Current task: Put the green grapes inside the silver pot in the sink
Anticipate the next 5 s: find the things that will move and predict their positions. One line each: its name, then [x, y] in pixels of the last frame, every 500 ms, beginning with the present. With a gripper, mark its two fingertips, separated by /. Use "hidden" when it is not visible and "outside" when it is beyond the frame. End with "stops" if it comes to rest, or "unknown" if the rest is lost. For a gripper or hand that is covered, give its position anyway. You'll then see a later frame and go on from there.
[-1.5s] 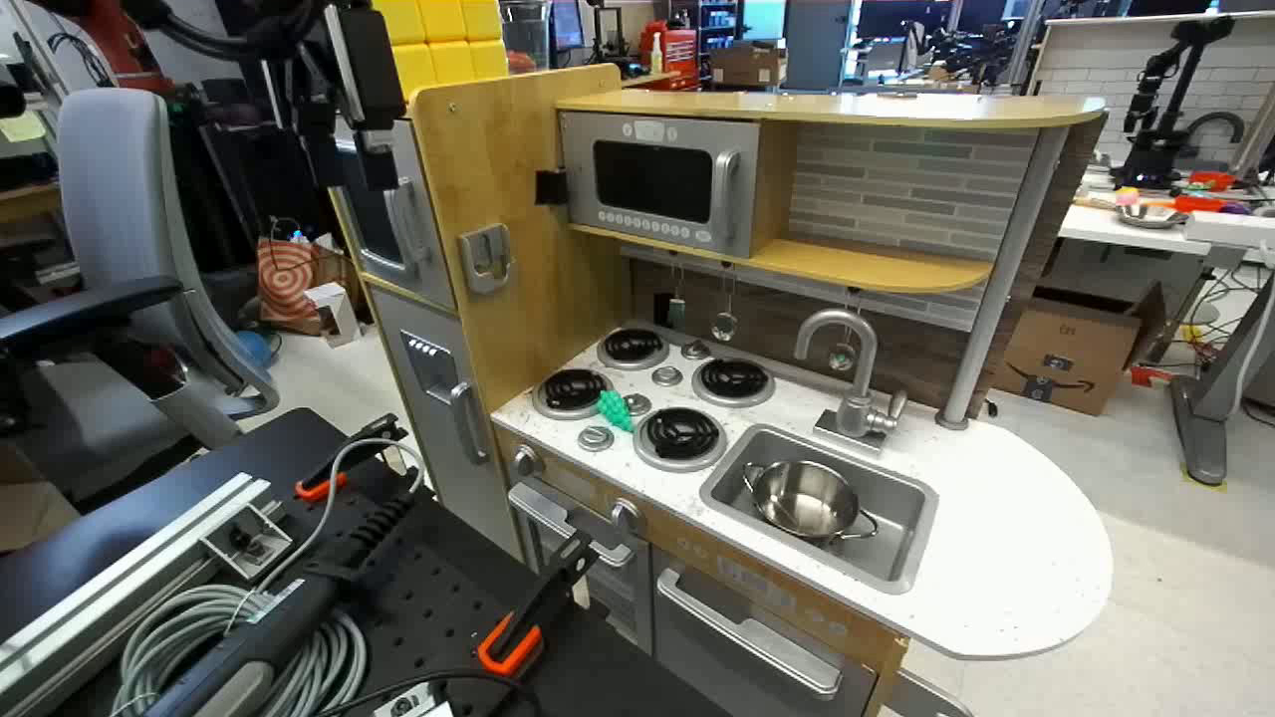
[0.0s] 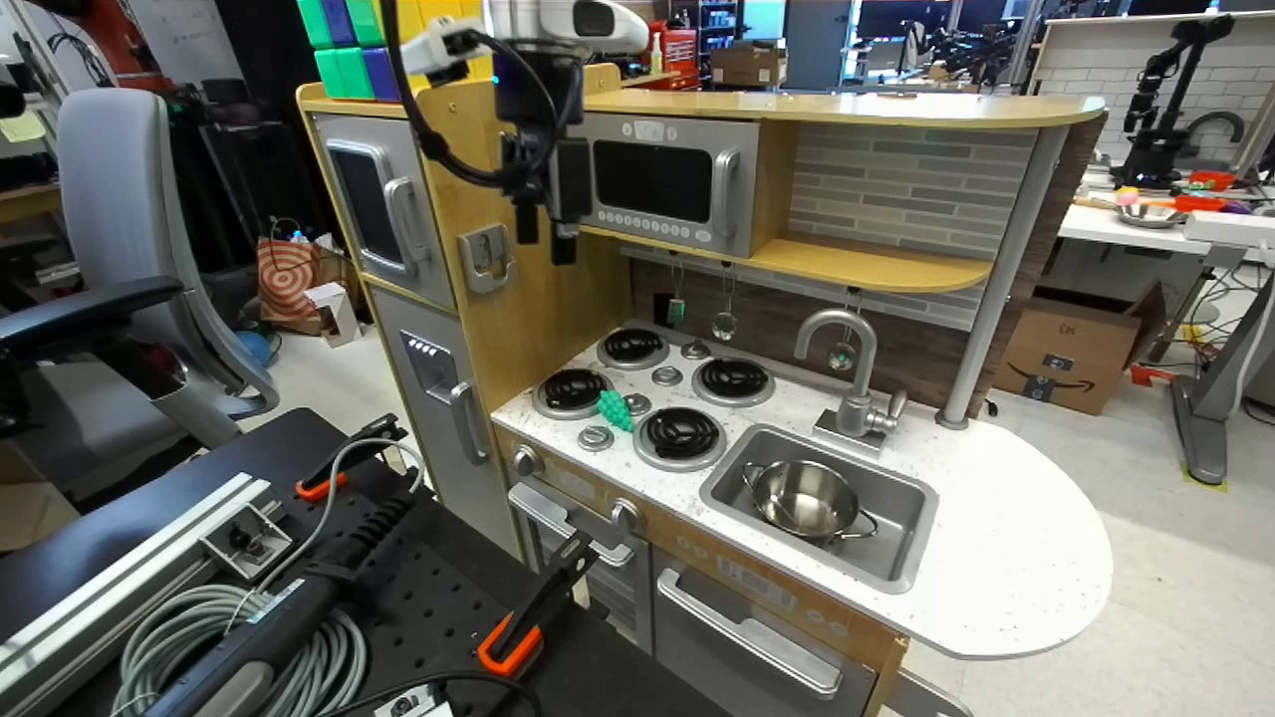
gripper: [568, 264]/[534, 245] [633, 292]/[599, 268] [633, 302]/[599, 275] [671, 419]/[620, 399] [721, 423]/[652, 417] [727, 430]/[650, 436] [726, 402]/[653, 424] [674, 371]/[610, 390] [667, 370]/[603, 383] [658, 353]/[597, 369] [631, 363]/[576, 380]

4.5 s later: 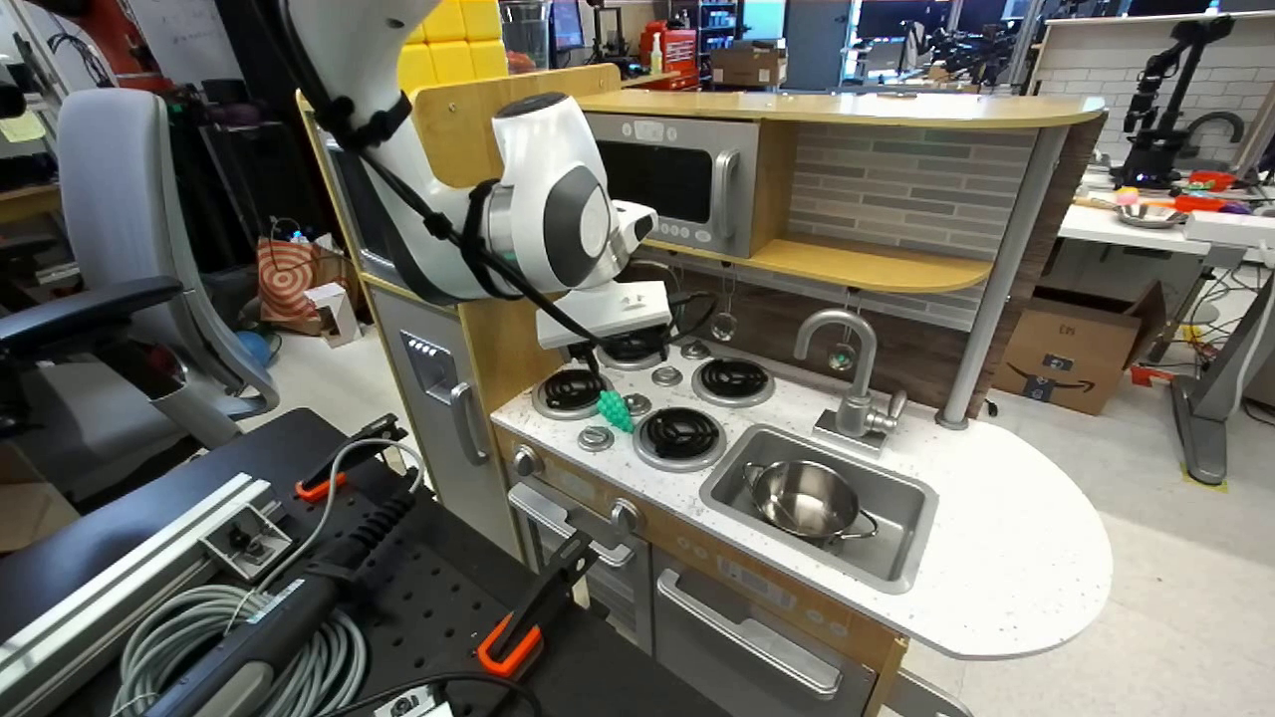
green toy grapes: [616, 410] [616, 410] [616, 410] [616, 410] [618, 409] [623, 407] [626, 404] [704, 410] [786, 438] [837, 455] [809, 491]
gripper: [661, 355]/[599, 370] [630, 361]/[575, 379] [637, 371]/[582, 388] [635, 382]/[582, 402] [645, 396]/[593, 414] [641, 408]/[616, 416] [643, 407]/[619, 413] [726, 409]/[698, 410] [837, 450]/[803, 445] [865, 463]/[832, 459] [862, 455]/[821, 454]

